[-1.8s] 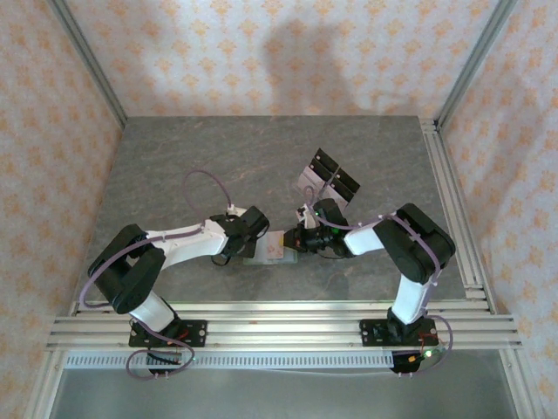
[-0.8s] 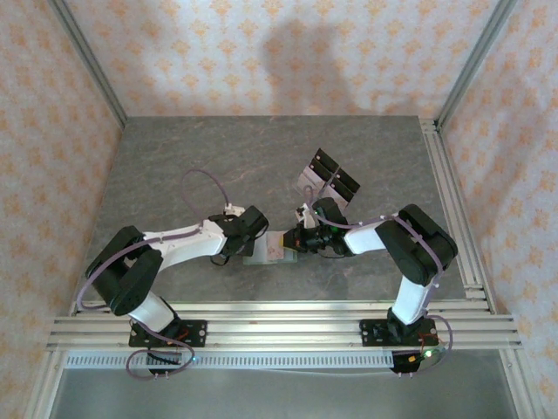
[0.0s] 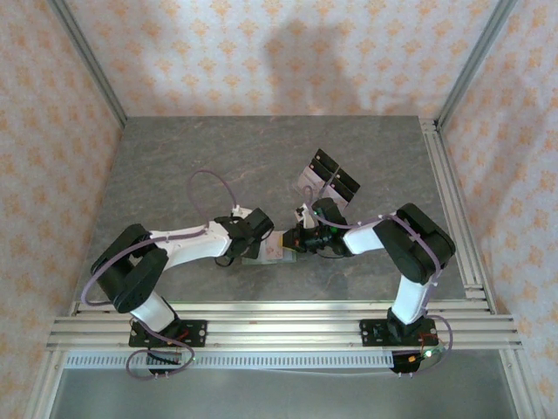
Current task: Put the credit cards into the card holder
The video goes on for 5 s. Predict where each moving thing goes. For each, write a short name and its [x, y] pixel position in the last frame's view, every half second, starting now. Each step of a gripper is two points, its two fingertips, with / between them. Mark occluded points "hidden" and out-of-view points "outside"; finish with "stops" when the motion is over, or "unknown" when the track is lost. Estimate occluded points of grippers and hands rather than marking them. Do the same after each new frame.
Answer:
pink patterned credit card: [274, 245] [272, 246] [270, 246] [269, 246] [267, 246] [265, 245] [268, 245] [268, 245] [267, 245] [262, 245] [258, 245]
robot's left gripper: [219, 238]/[248, 244] [218, 238]/[247, 244] [218, 238]/[246, 244] [218, 238]/[246, 244] [218, 238]/[246, 244] [218, 238]/[246, 244] [218, 239]/[246, 244] [205, 237]/[234, 237] [203, 246]/[231, 247] stops
robot's right gripper: [280, 244]/[280, 244] [278, 243]/[278, 243] [276, 243]/[276, 243] [273, 245]/[273, 245] [273, 244]/[273, 244] [270, 244]/[270, 244] [270, 239]/[281, 242] [281, 237]/[281, 237] [283, 245]/[283, 245] [275, 246]/[275, 246] [269, 247]/[269, 247]

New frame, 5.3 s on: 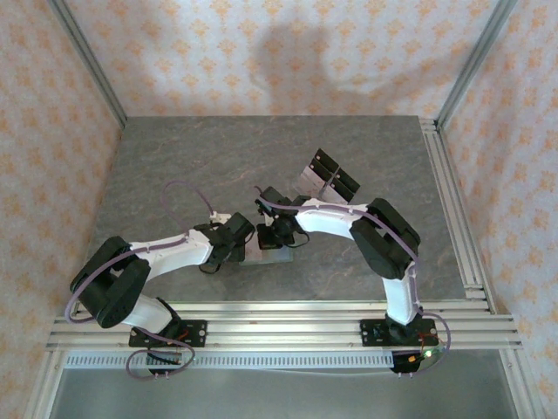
robot's right gripper: [264, 247]/[264, 247] [266, 247]/[266, 247] [281, 245]/[281, 245] [278, 243]/[278, 243] [274, 248]/[274, 248] [272, 248]/[272, 248] [267, 246]/[269, 246] [277, 229]/[289, 227] [276, 231]/[288, 228] [278, 235]/[289, 232] [274, 237]/[286, 234]

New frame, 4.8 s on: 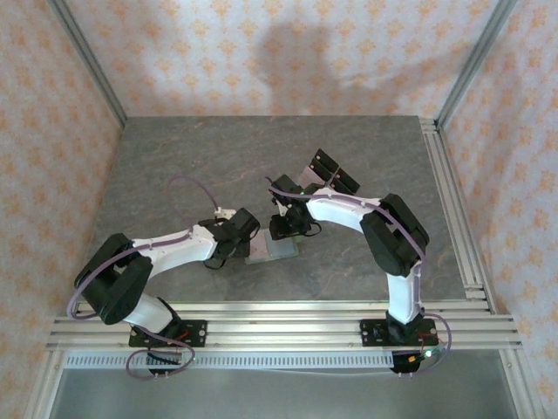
robot's left gripper: [211, 244]/[239, 244] [211, 244]/[240, 245] [215, 243]/[243, 243] [230, 244]/[259, 245] [239, 247]/[266, 248] [239, 250]/[266, 253] [238, 249]/[266, 252] [236, 245]/[264, 247] [214, 243]/[244, 240] [211, 245]/[243, 241] [211, 239]/[243, 235]
robot's right gripper: [277, 236]/[288, 233] [270, 239]/[281, 237] [264, 239]/[275, 239] [263, 238]/[274, 238] [262, 238]/[273, 238] [262, 238]/[274, 238] [268, 229]/[280, 230] [258, 233]/[271, 235] [237, 239]/[250, 241] [238, 224]/[250, 227] [288, 177]/[300, 175]

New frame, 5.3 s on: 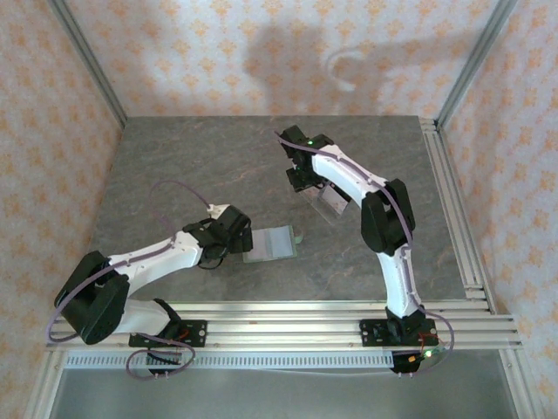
pink patterned credit card: [309, 184] [309, 184] [309, 184] [309, 184] [309, 184] [309, 184] [305, 190] [298, 205] [288, 222] [279, 235] [274, 239]
robot's right gripper: [301, 186]/[311, 182] [304, 187]/[313, 182] [306, 187]/[311, 184] [306, 185]/[307, 184] [305, 186]/[305, 185] [305, 187]/[306, 186] [305, 183]/[305, 183] [298, 173]/[298, 173] [293, 232]/[293, 232] [281, 234]/[281, 234] [279, 239]/[279, 239]

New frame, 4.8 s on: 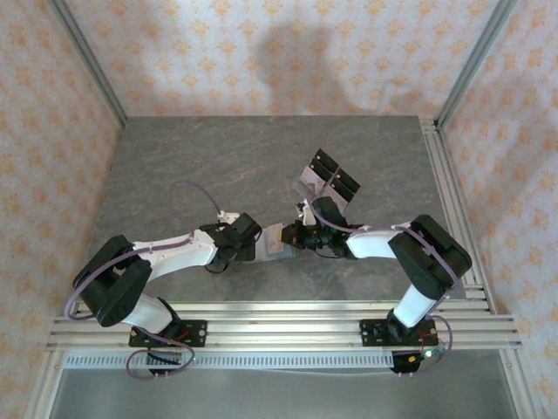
robot's right gripper: [279, 237]/[279, 237] [279, 239]/[279, 239] [276, 241]/[276, 241] [275, 241]/[275, 241] [273, 241]/[273, 241] [271, 242]/[271, 242] [270, 243]/[270, 243] [267, 241]/[270, 243] [271, 237]/[280, 239] [276, 236]/[282, 236] [280, 241]/[282, 241]

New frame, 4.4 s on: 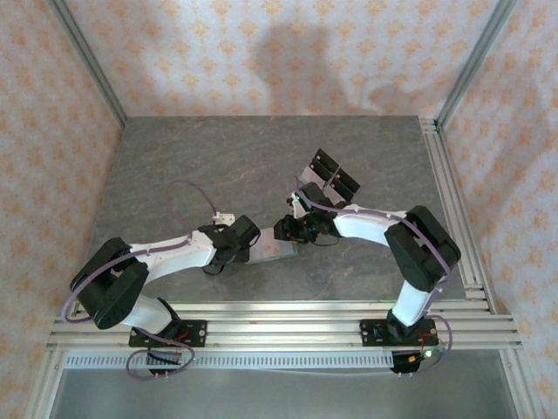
pink patterned credit card: [271, 243] [269, 243] [266, 243] [263, 244] [259, 244] [257, 244] [263, 245] stops
robot's right gripper: [275, 236]/[284, 238] [280, 240]/[282, 240] [278, 241]/[280, 241] [272, 241]/[273, 242] [265, 241]/[267, 241] [273, 236]/[277, 236] [287, 239]/[292, 239] [281, 237]/[285, 237] [276, 245]/[279, 246] [273, 239]/[279, 240] [270, 240]/[277, 241]

